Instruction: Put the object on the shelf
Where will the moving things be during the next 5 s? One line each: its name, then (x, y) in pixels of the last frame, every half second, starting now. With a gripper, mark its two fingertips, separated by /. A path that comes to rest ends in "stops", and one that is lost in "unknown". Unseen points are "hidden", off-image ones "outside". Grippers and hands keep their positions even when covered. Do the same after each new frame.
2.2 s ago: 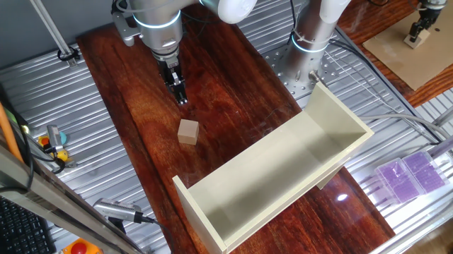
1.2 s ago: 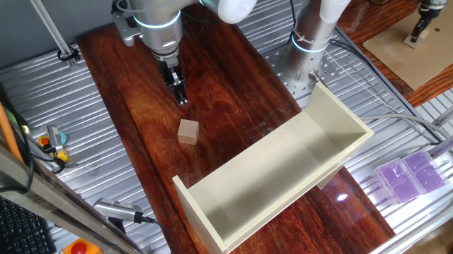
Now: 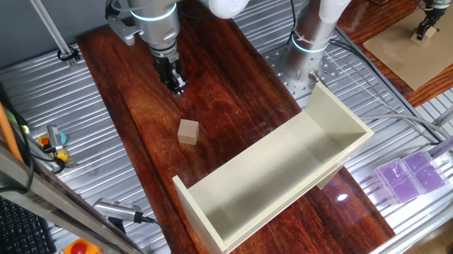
small pale wooden block: (423, 35) (423, 35) (424, 34) (424, 33) (424, 33) (419, 30) (415, 27) (414, 25) (415, 24) (417, 24) (419, 25)
gripper: (177, 96)/(173, 92) (175, 94)/(175, 94) (175, 94)/(175, 94) (175, 93)/(175, 93) (175, 94)/(175, 94) (175, 105)/(173, 105) (182, 120)/(170, 116) (185, 119)/(168, 115) (193, 123)/(165, 117) (198, 126)/(170, 119) (198, 130)/(172, 124)

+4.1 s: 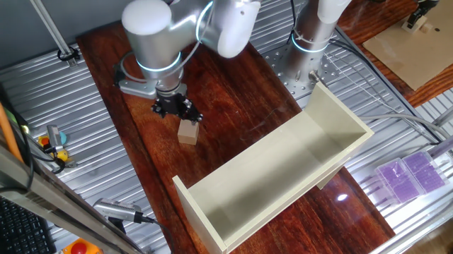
wooden cube: (188, 132) (188, 132) (188, 132) (188, 132) (188, 124) (188, 115) (186, 106) (182, 99) (184, 97) (191, 90) (198, 83)
small pale wooden block: (415, 23) (417, 24) (420, 25) (423, 26) (428, 29) (433, 33) stops
gripper: (191, 123)/(166, 117) (198, 124)/(169, 118) (199, 130)/(171, 123) (197, 134)/(175, 129) (195, 135)/(180, 131) (195, 129)/(180, 125) (195, 108)/(179, 103) (190, 102)/(173, 97) (190, 101)/(173, 97) (199, 96)/(181, 91) (208, 82)/(189, 77)

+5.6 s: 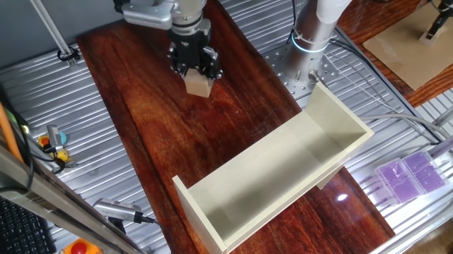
wooden cube: (200, 81) (214, 99) (223, 110) (231, 124) (237, 133) (241, 138) (247, 151) (251, 158) stops
gripper: (209, 82)/(189, 79) (222, 100)/(202, 94) (231, 113)/(211, 103) (238, 121)/(218, 113) (246, 137)/(225, 130) (248, 139)/(228, 131) (256, 154)/(237, 143) (261, 166)/(241, 154) stops

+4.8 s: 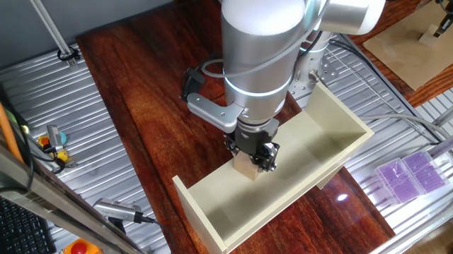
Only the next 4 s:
gripper: (259, 167)/(240, 155) (259, 167)/(240, 156) (261, 166)/(240, 155) (265, 161)/(243, 149) (263, 142)/(240, 132) (249, 127)/(241, 124) (242, 125)/(242, 125) (220, 111)/(220, 111) (219, 110)/(219, 110)

